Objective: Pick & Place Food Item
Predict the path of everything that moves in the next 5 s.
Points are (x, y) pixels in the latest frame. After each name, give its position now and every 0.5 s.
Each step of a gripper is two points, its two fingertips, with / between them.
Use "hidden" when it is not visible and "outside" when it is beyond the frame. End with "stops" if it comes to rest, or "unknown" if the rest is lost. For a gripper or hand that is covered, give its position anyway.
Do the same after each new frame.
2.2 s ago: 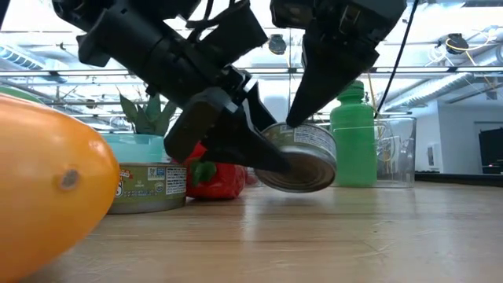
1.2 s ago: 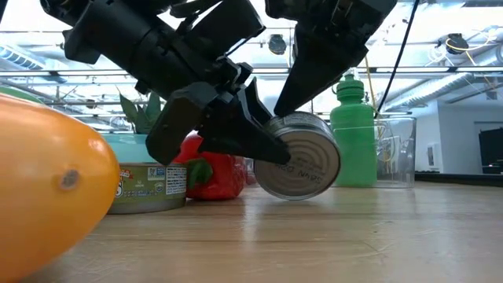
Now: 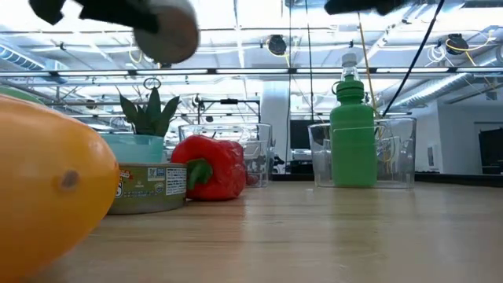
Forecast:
silver tin can: (167, 29) (112, 92) (107, 107) (102, 122) (97, 134) (95, 138) (93, 141) hidden hidden hidden hidden
robot's left gripper: (164, 19)/(162, 28) (110, 85)/(104, 94) (84, 121)/(75, 134) (89, 127)/(81, 140) (85, 126)/(77, 139) (87, 132)/(78, 145) (84, 140)/(65, 159) (90, 135)/(67, 161) (100, 137)/(87, 155) (92, 140)/(78, 156) (102, 133)/(84, 150)
robot's right gripper: outside/(328, 7) (315, 75)/(311, 81) (312, 71)/(310, 76) (312, 72)/(310, 76) (312, 72)/(310, 76) (312, 72)/(310, 76) (315, 73)/(312, 77) stops

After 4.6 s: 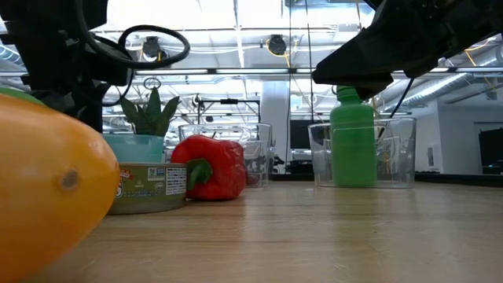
robot's left gripper: (94, 139)/(79, 155) (107, 127)/(88, 144) (98, 132)/(82, 140) (99, 164)/(92, 167) (96, 170)/(91, 173) (93, 171)/(89, 174) (98, 164)/(93, 168) (85, 19)/(77, 17) outside (77, 8)/(70, 4) outside
robot's right gripper: (317, 71)/(314, 76) (317, 71)/(314, 76) (319, 75)/(316, 80) (319, 75)/(316, 80) (320, 74)/(317, 79) (320, 74)/(317, 79) (320, 75)/(317, 79) (320, 75)/(317, 80) (290, 60)/(289, 64) (270, 49)/(270, 52) (278, 22)/(276, 27)

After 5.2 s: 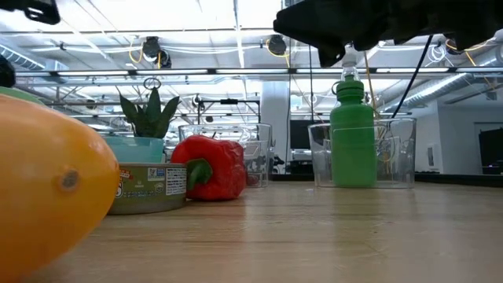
robot's left gripper: outside (85, 7)/(77, 3) (111, 38)/(106, 35) (110, 47)/(105, 44) (113, 55)/(109, 51) (113, 55)/(109, 52) (113, 56)/(109, 53) (113, 59)/(108, 56) (112, 8)/(108, 4) outside outside
robot's right gripper: (277, 21)/(275, 26) (261, 56)/(261, 56) (258, 60)/(258, 60) (263, 63)/(263, 63) (265, 69)/(265, 69) (267, 74)/(267, 74) stops

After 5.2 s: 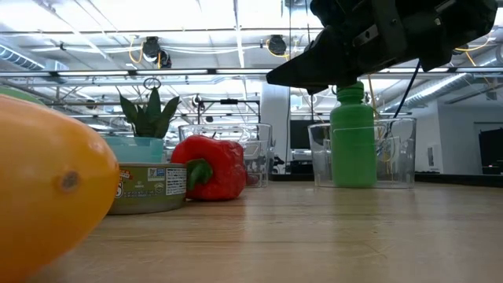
robot's right gripper: (268, 77)/(268, 77) (268, 77)/(268, 77) (268, 77)/(268, 77) (268, 77)/(268, 77) (268, 77)/(268, 77) (268, 77)/(268, 77) (268, 77)/(268, 77) (268, 77)/(268, 77) (267, 76)/(267, 76) (260, 32)/(257, 41) outside/(245, 12)

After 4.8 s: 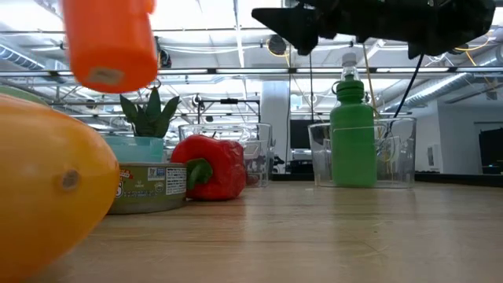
orange water bottle: (109, 28) (158, 46) (203, 58) (231, 49) (247, 44) (238, 45) (238, 51) (237, 50) (291, 21) (377, 5) (404, 39)
robot's right gripper: outside/(254, 15) outside/(221, 4) outside/(222, 16) outside/(222, 24) outside/(222, 23) outside/(217, 12) outside/(216, 11) outside/(216, 13) outside outside (373, 2)/(372, 12)

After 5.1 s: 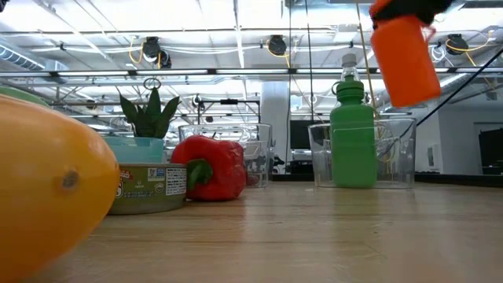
orange water bottle: (402, 50) (392, 86) (393, 99) (394, 112) (398, 129) (399, 135) stops
clear plastic bin: (363, 153) (363, 153) (366, 153) (370, 153) (381, 153) stops
robot's left gripper: outside outside outside outside outside outside outside outside (121, 13)/(119, 12) outside (116, 75)/(113, 73)
robot's right gripper: (374, 15)/(374, 23) (371, 52)/(379, 54) (377, 61)/(385, 65) (377, 78)/(385, 81) (377, 100)/(385, 101) (376, 99)/(387, 102) (371, 75)/(388, 79) outside outside outside outside

